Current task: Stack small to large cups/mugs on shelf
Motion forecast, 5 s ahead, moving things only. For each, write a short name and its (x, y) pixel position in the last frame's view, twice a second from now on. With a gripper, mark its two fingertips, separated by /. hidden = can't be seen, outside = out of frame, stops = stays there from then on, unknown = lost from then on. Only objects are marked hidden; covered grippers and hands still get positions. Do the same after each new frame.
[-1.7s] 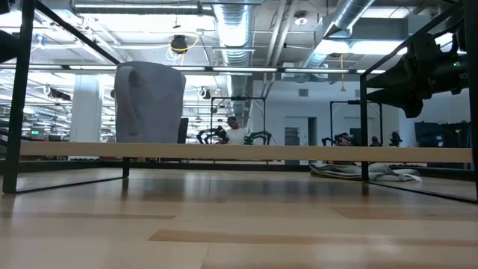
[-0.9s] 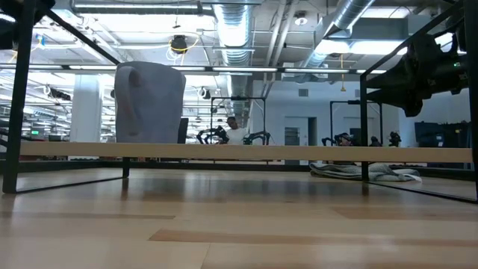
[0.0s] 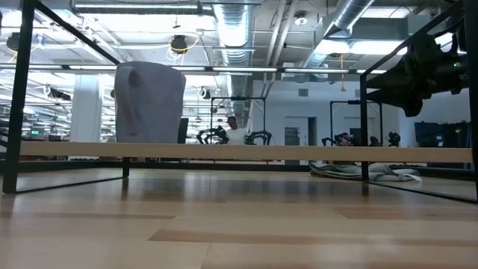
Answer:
purple and white mug: hidden hidden hidden (223, 9) (232, 44) (234, 62) (235, 80) (236, 96) (232, 102) (235, 100) (239, 100)
robot's left gripper: outside outside outside (225, 7)/(225, 7) (237, 43)/(237, 43) (239, 74)/(239, 74) (247, 91)/(247, 91) (245, 91)/(245, 91) (244, 99)/(244, 99) (252, 97)/(252, 97) (253, 98)/(252, 98)

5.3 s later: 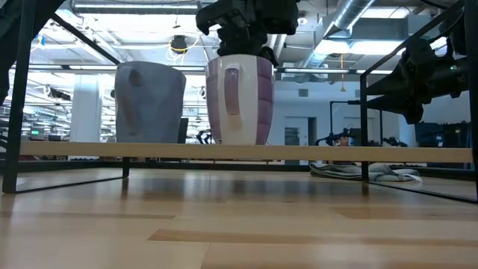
robot's left gripper: (253, 98)/(252, 98) (254, 98)/(253, 98) (256, 99)/(252, 96) (254, 99)/(250, 96) (248, 97)/(243, 93) (255, 54)/(250, 51) outside outside outside (151, 40)/(150, 38) (129, 54)/(126, 51)

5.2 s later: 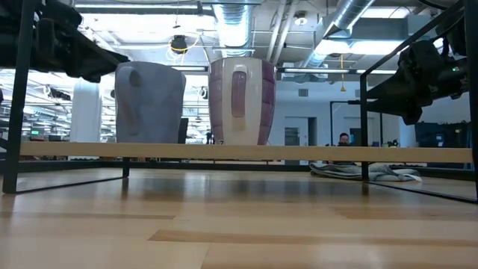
robot's left gripper: (130, 61)/(127, 58) (129, 67)/(127, 67) (129, 68)/(127, 67) (129, 69)/(126, 69) (129, 73)/(126, 73) (128, 76)/(125, 76) stops
robot's right gripper: (363, 96)/(363, 108) (363, 95)/(363, 107) (367, 37)/(364, 57) (369, 26)/(365, 48) (379, 21)/(376, 42) (405, 41)/(412, 62) (424, 63)/(441, 81) (422, 33)/(438, 50) outside outside outside

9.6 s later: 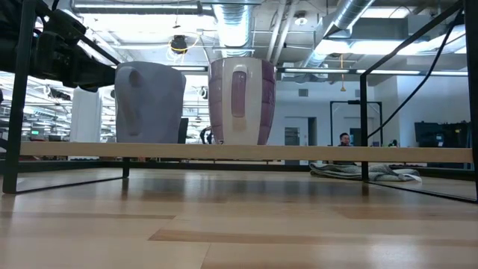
pink ribbed mug: hidden hidden (358, 24) (336, 67) (337, 98) (330, 103) (331, 103) (334, 103) stops
robot's left gripper: (128, 80)/(125, 78) (128, 80)/(125, 78) (128, 79)/(125, 78) (128, 80)/(125, 79) (129, 89)/(125, 88) (129, 96)/(126, 95) stops
robot's right gripper: outside outside (332, 21)/(330, 24) (328, 68)/(326, 70) (329, 102)/(328, 103) (316, 95)/(314, 96) (325, 100)/(323, 100) (326, 103)/(322, 104) (322, 101)/(318, 103) stops

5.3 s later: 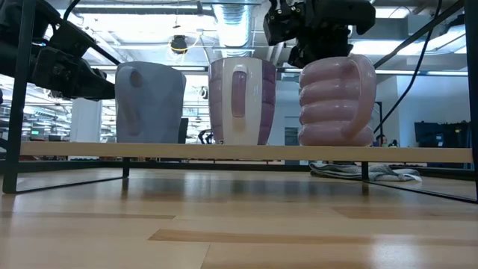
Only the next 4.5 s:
robot's left gripper: (129, 96)/(126, 95) (129, 96)/(126, 95) (129, 96)/(126, 95) (129, 95)/(126, 94) (129, 77)/(125, 74) (124, 60)/(119, 57) (127, 59)/(124, 57) (127, 69)/(128, 69) (127, 63)/(128, 64) (127, 63)/(128, 63)
robot's right gripper: (319, 99)/(314, 101) (329, 98)/(319, 103) (322, 66)/(312, 75) outside/(300, 13) outside outside (372, 31)/(369, 38) (367, 62)/(375, 62) (365, 66)/(370, 66) (375, 62)/(380, 63)

